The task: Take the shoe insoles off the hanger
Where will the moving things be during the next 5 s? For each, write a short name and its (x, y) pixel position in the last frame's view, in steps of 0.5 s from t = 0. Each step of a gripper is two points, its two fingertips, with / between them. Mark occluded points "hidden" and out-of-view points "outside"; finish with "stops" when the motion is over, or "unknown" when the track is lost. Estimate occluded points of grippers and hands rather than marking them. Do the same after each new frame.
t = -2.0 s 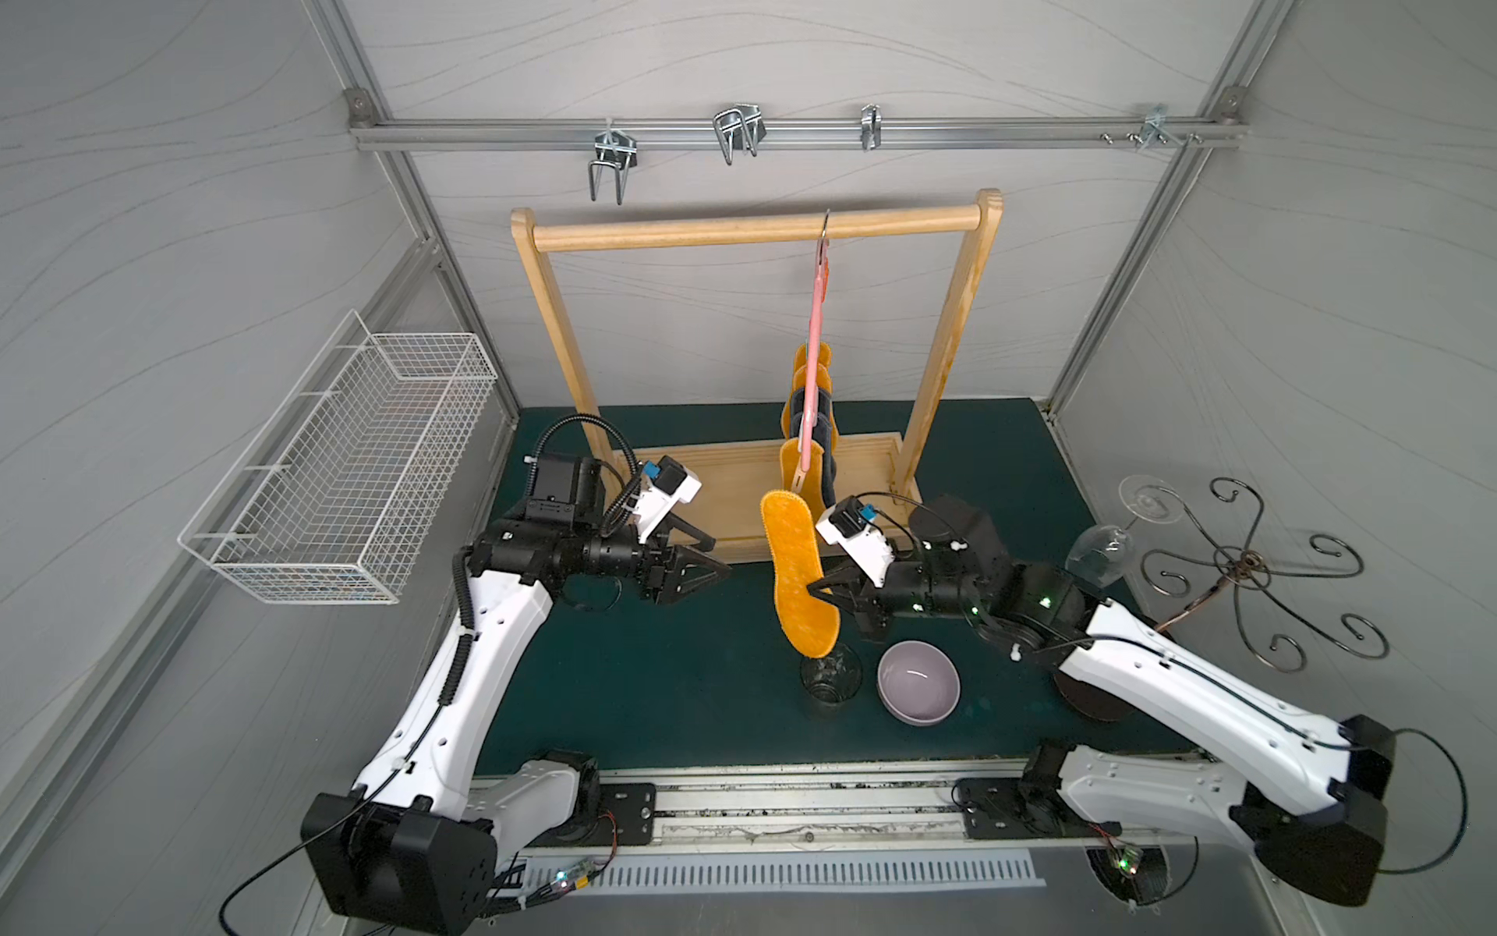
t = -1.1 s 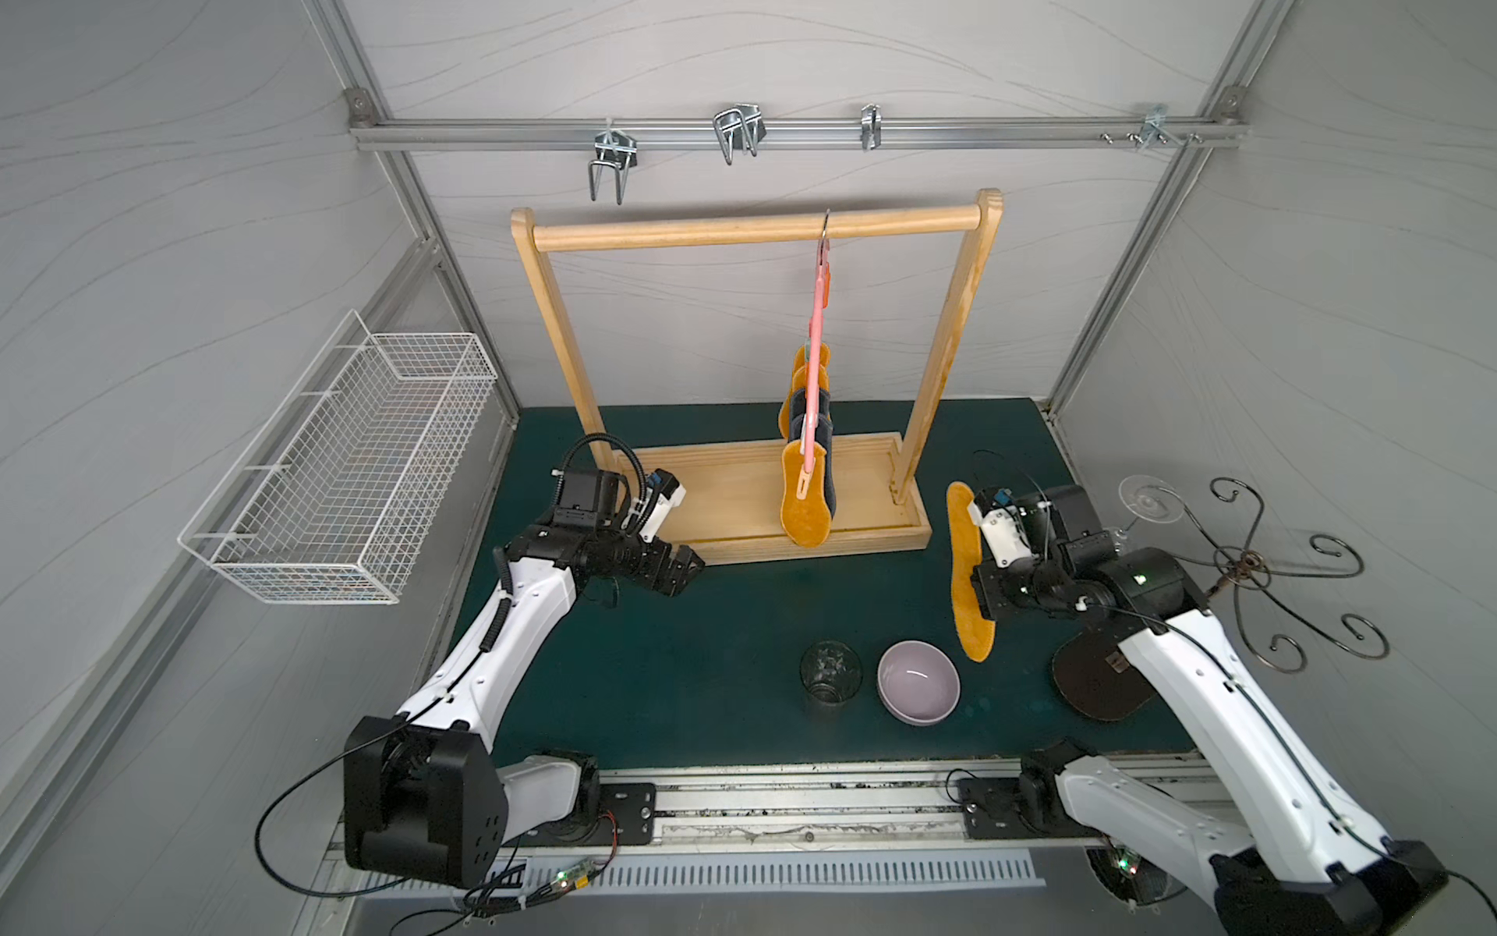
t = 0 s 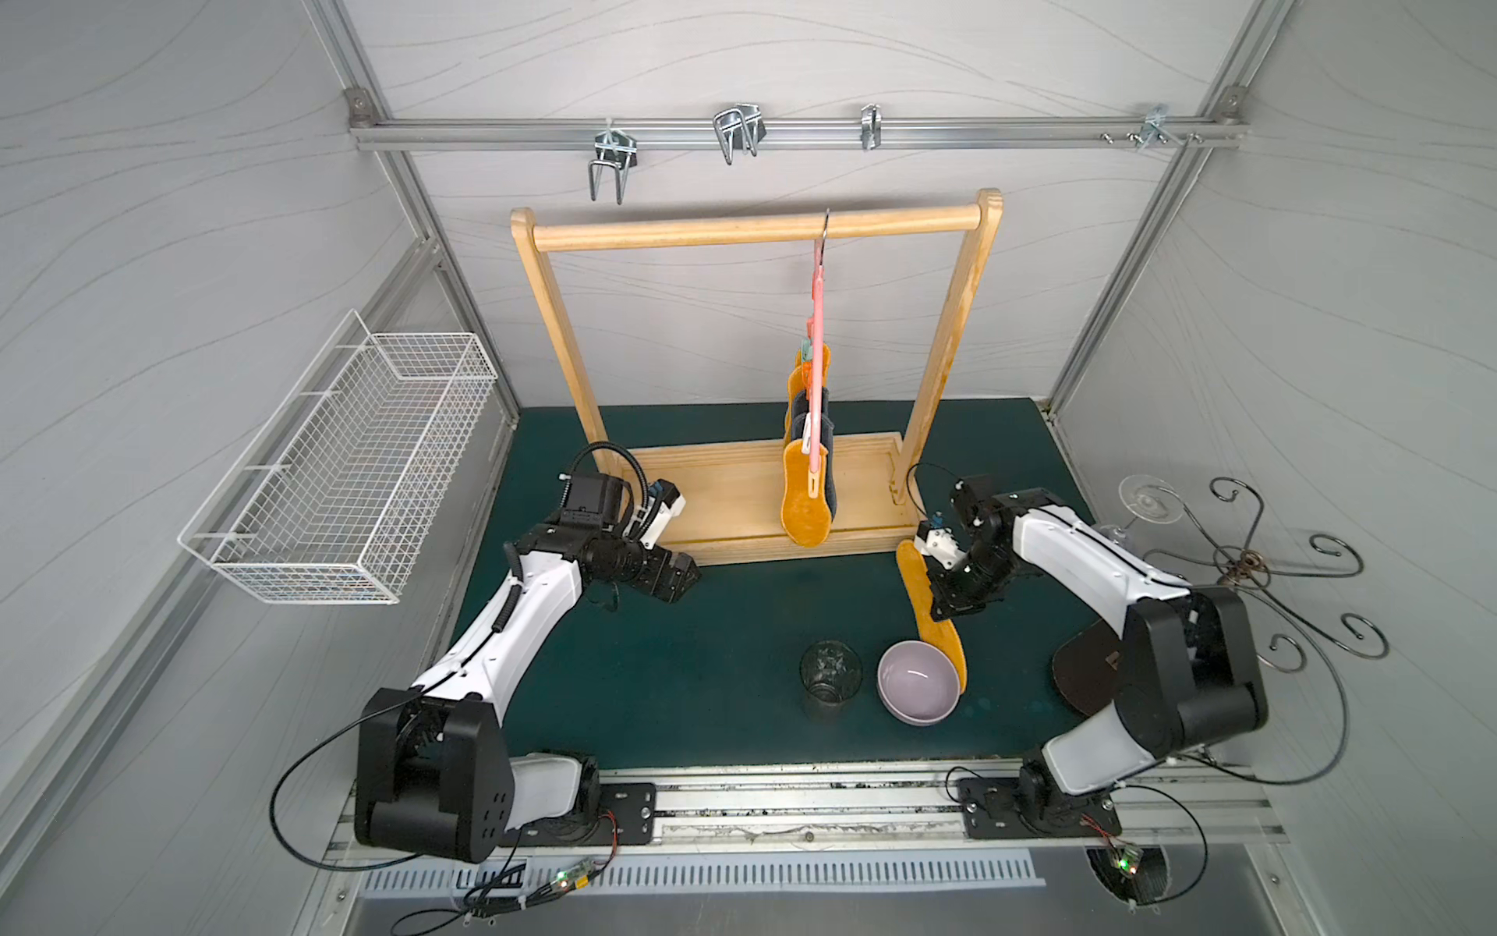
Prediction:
robot's right gripper: (934, 618)/(936, 618) (934, 617)/(943, 615) (945, 601)/(968, 596) (934, 596)/(976, 595) (927, 664)/(958, 670) (908, 693)/(934, 690) (908, 709)/(941, 703) (921, 609)/(956, 606) (865, 531)/(902, 501) (825, 498)/(846, 463) (801, 500)/(808, 478)

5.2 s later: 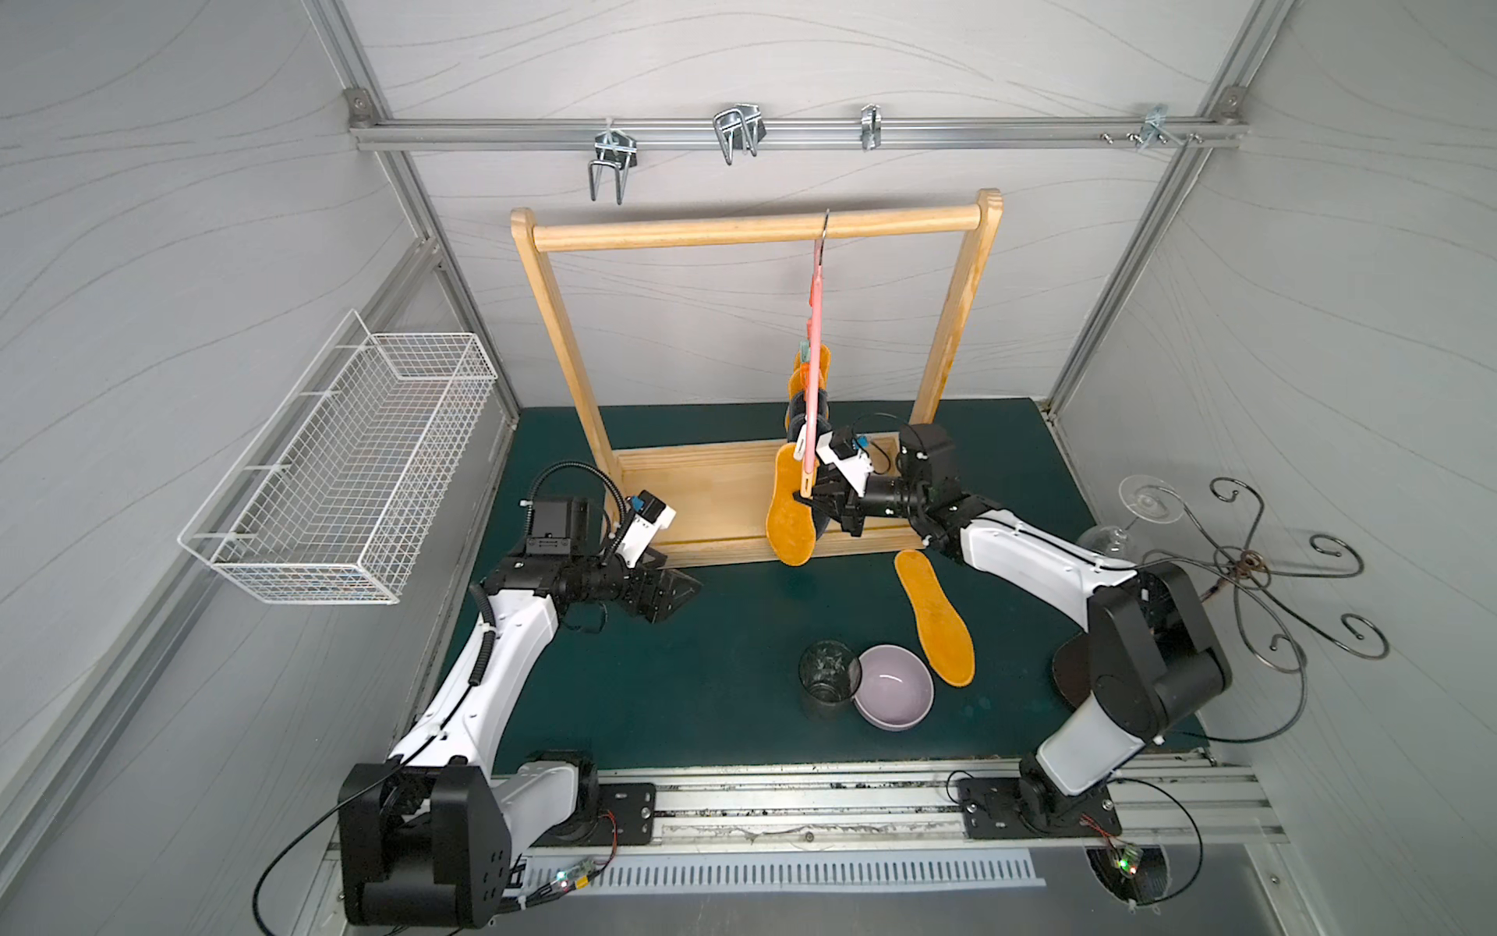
orange insole: (791, 508) (762, 521) (748, 531) (745, 538) (746, 542) (746, 543) (746, 543) (746, 544) (745, 548) (743, 557) (741, 564)
robot's left gripper: (665, 559)/(699, 587) (684, 512)/(712, 539) (711, 526)/(730, 551) (739, 556)/(740, 557) (740, 565)/(740, 566) (740, 568)/(740, 569) (741, 569)/(741, 570) (741, 570)/(741, 571) (740, 572)/(741, 573) (736, 581)/(737, 582) (735, 589)/(735, 590)
robot's right gripper: (793, 496)/(795, 490) (767, 509)/(768, 507) (758, 514)/(759, 512) (755, 512)/(756, 510) (764, 499)/(769, 492) (774, 474)/(779, 468) (790, 459)/(790, 451) (784, 442)/(783, 434) (770, 438)/(769, 434) (776, 436)/(776, 433) (792, 453)/(793, 451)

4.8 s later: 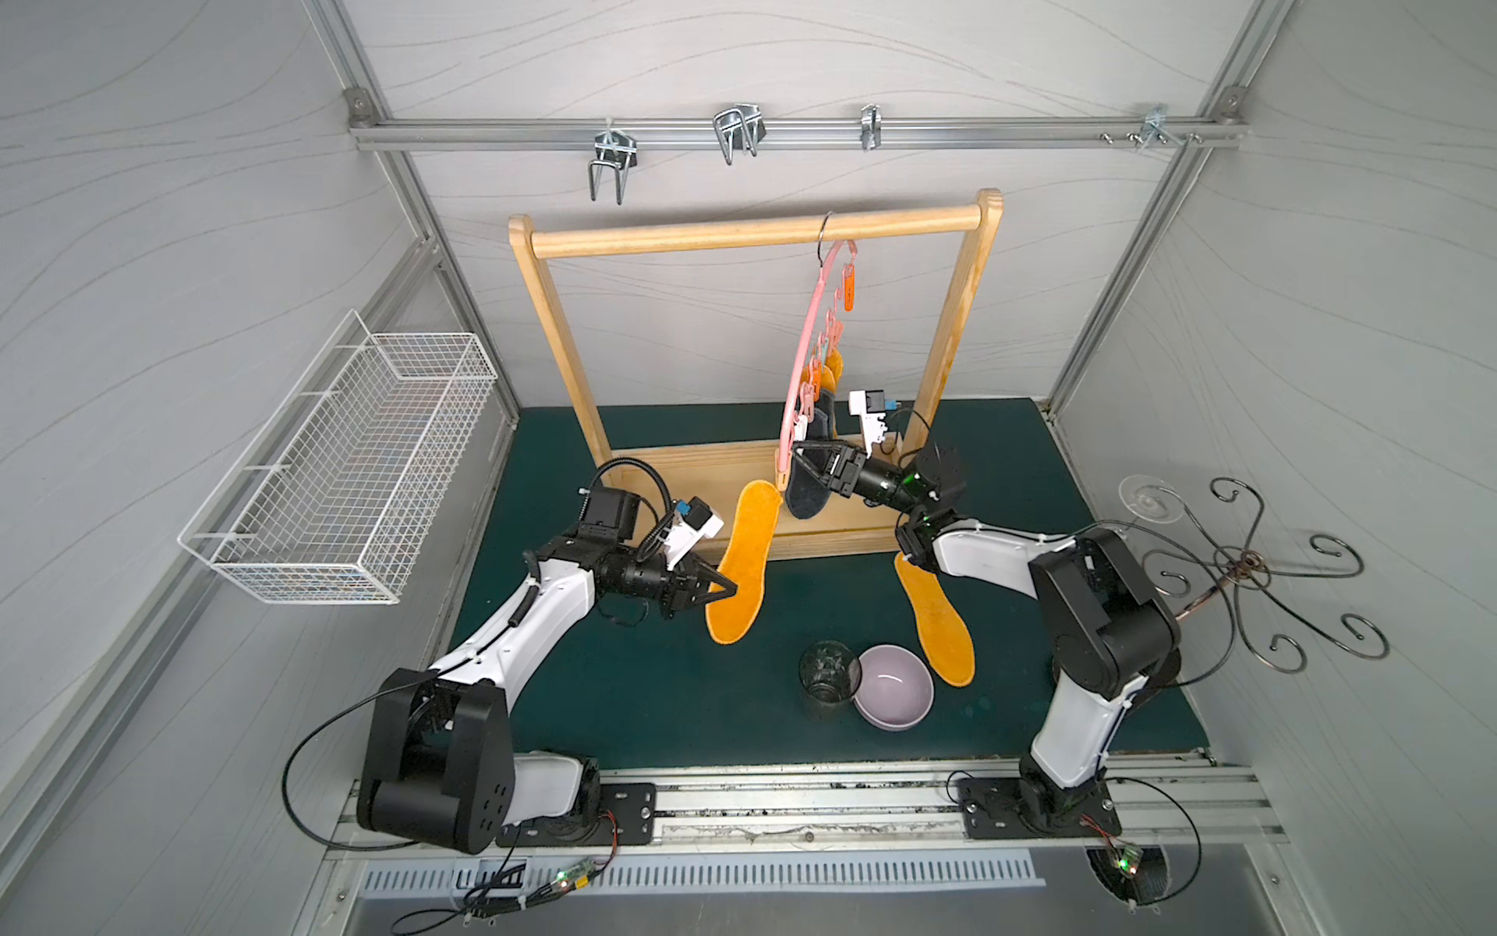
orange insole: (741, 564) (741, 564) (743, 558) (746, 549) (748, 546) (775, 541) (811, 550) (850, 582) (869, 602) (882, 618) (882, 622)
robot's left gripper: (735, 588)/(736, 589) (735, 589)/(736, 590) (737, 582)/(738, 583) (741, 573)/(741, 574) (741, 569)/(742, 570) (738, 567)/(741, 573) (715, 561)/(731, 582) (669, 562)/(697, 582) (655, 580)/(686, 599) stops
robot's right gripper: (787, 446)/(788, 444) (798, 467)/(799, 465) (790, 510)/(792, 505) (766, 534)/(768, 526) (758, 538)/(758, 537) (779, 537)/(779, 537) (811, 542)/(812, 541) (848, 587)/(849, 586) (874, 600)/(875, 599) (880, 614)/(881, 613) (882, 612)/(897, 608)

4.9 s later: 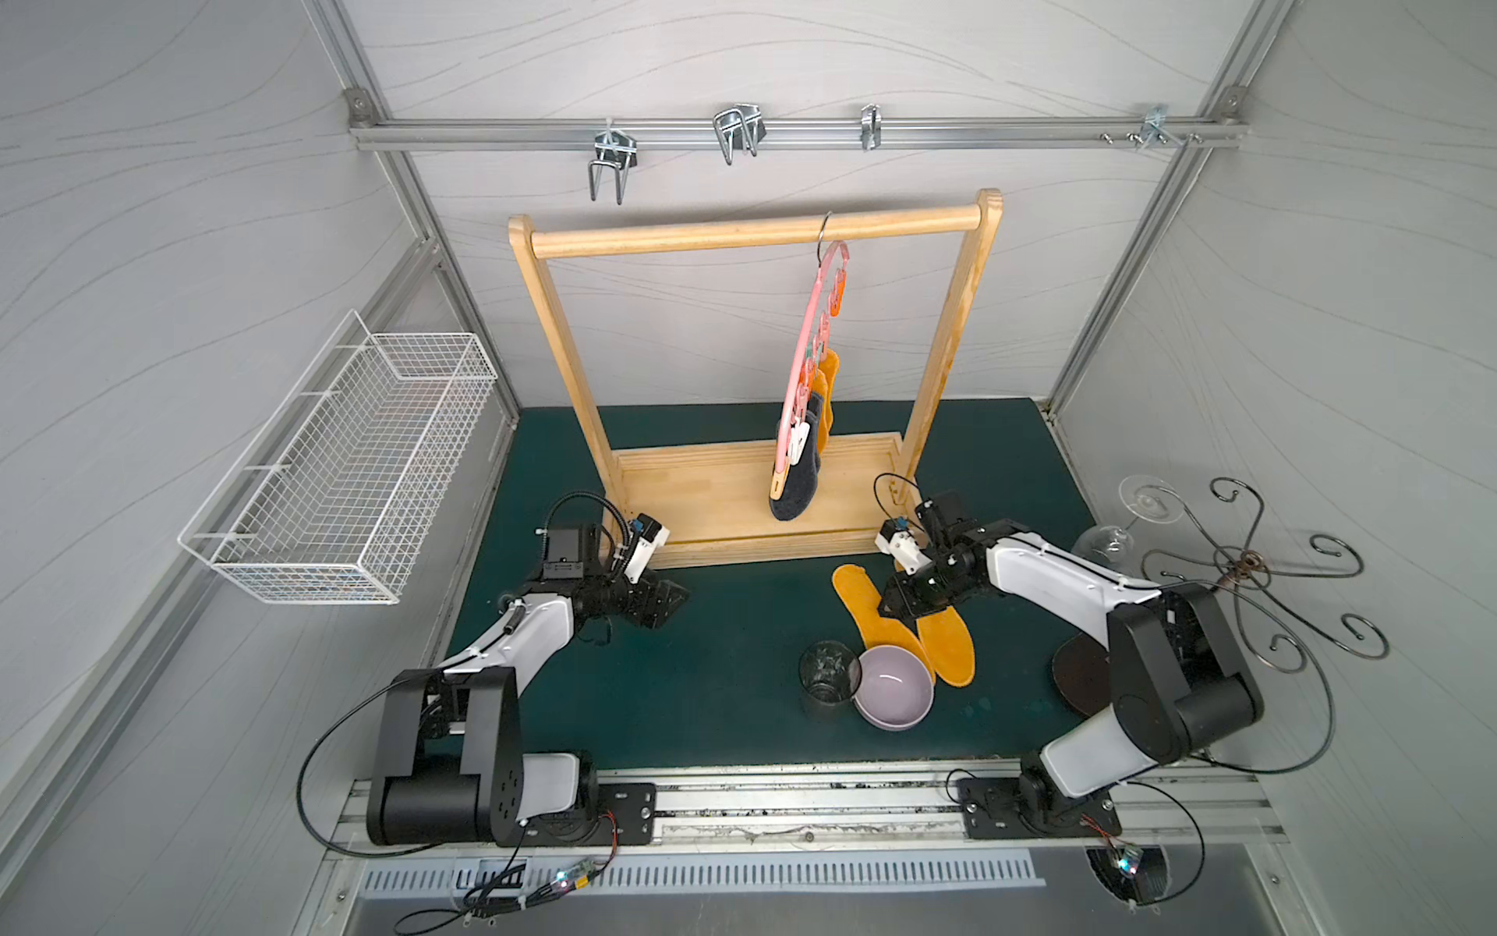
robot's right gripper: (880, 613)/(895, 609) (888, 599)/(907, 592) (898, 564)/(954, 548) (915, 554)/(970, 563) (909, 604)/(956, 615) (893, 597)/(936, 603) (860, 552)/(903, 534) (831, 511)/(868, 484) (811, 493)/(839, 456) (800, 488)/(824, 450) (783, 495)/(795, 470)

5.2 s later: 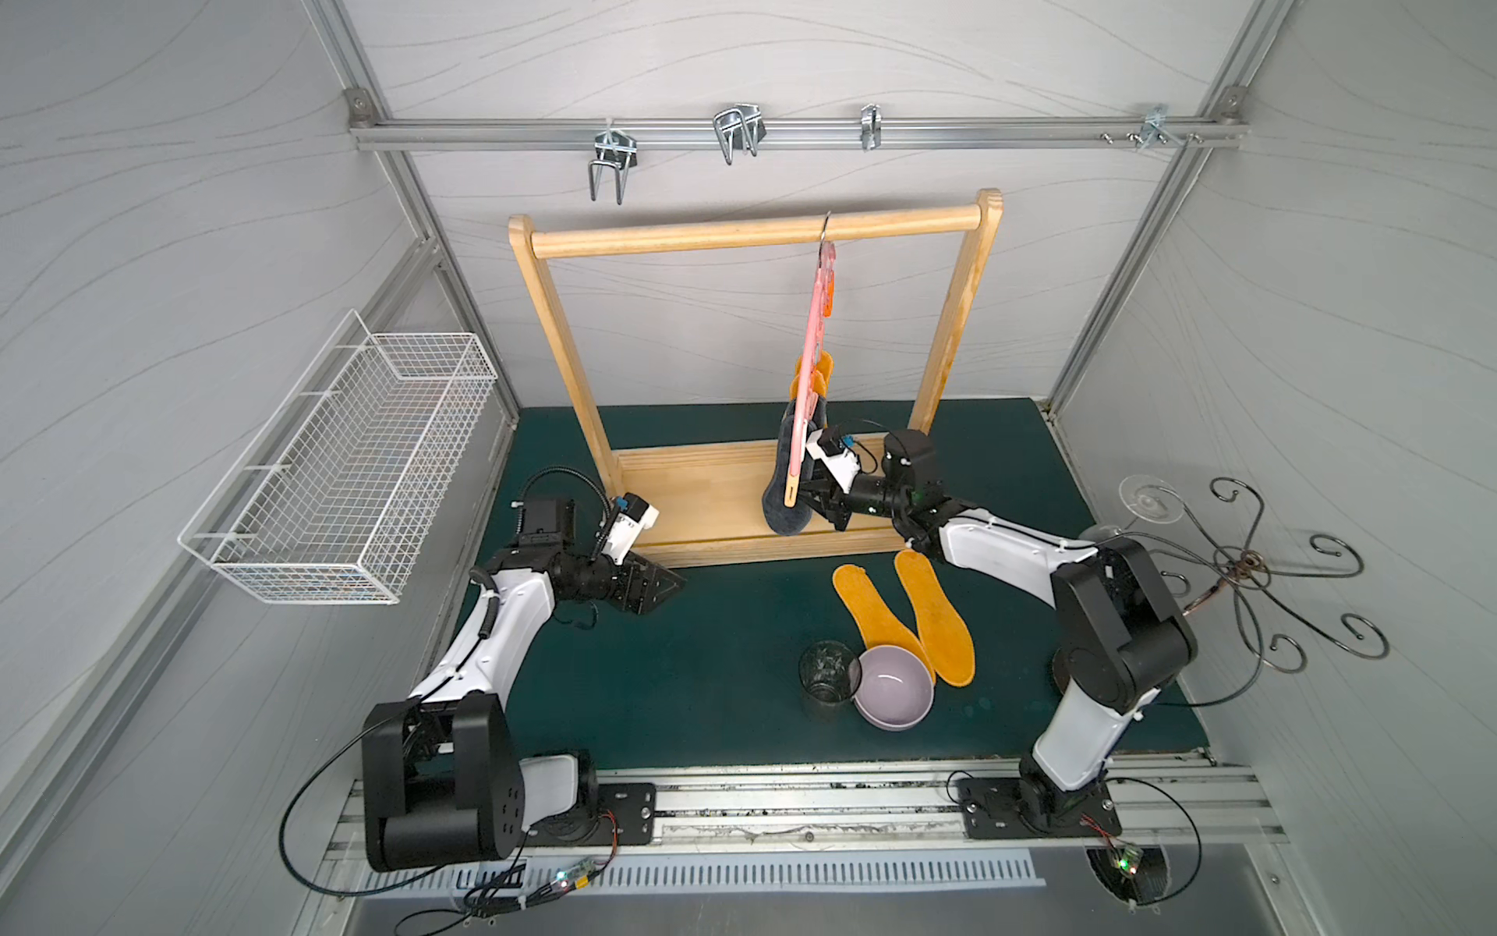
dark blue-grey insole: (791, 475) (793, 480) (789, 490) (784, 496) (774, 497) (774, 503) (772, 505) (770, 507) stops
robot's left gripper: (655, 568)/(682, 584) (662, 552)/(686, 564) (712, 518)/(731, 531) (733, 519)/(750, 530) (750, 532)/(761, 540) (762, 550)/(762, 551) (763, 551)/(763, 552) (762, 551)/(763, 552) (762, 554)/(762, 555) (763, 556)/(763, 556) (761, 570)/(762, 571)
robot's right gripper: (786, 490)/(791, 480) (794, 494)/(795, 492) (795, 493)/(795, 492) (788, 496)/(789, 496) (779, 493)/(779, 493) (784, 491)/(787, 490) (795, 473)/(797, 473) (804, 445)/(807, 440) (803, 420)/(807, 409) stops

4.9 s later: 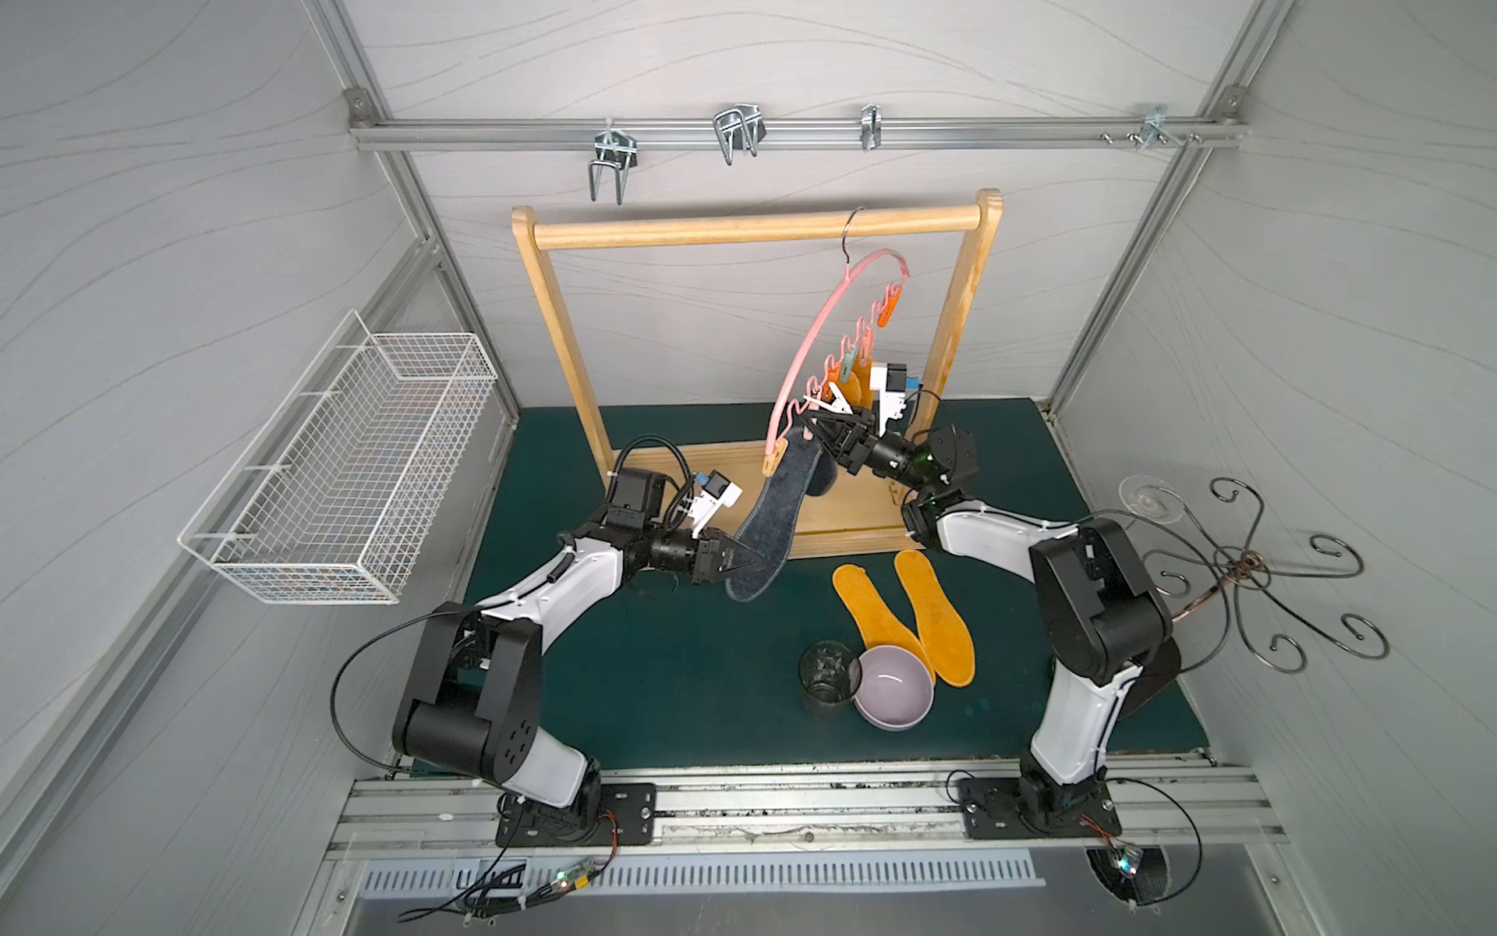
dark blue-grey insole: (772, 515) (764, 529) (762, 534) (763, 529) (764, 529) (763, 545) (766, 565) (775, 605) (790, 623) (799, 626) (801, 631)
dark glass cup: (830, 674) (830, 674) (830, 674) (830, 674) (830, 674) (830, 674) (830, 674) (831, 677) (833, 692) (838, 702) (840, 707)
robot's right gripper: (804, 411)/(806, 406) (806, 424)/(810, 416) (807, 464)/(814, 458) (796, 502)/(804, 496) (783, 512)/(790, 510) (773, 513)/(774, 513) (771, 554)/(772, 553) (779, 590)/(780, 590) (793, 605)/(795, 604) stops

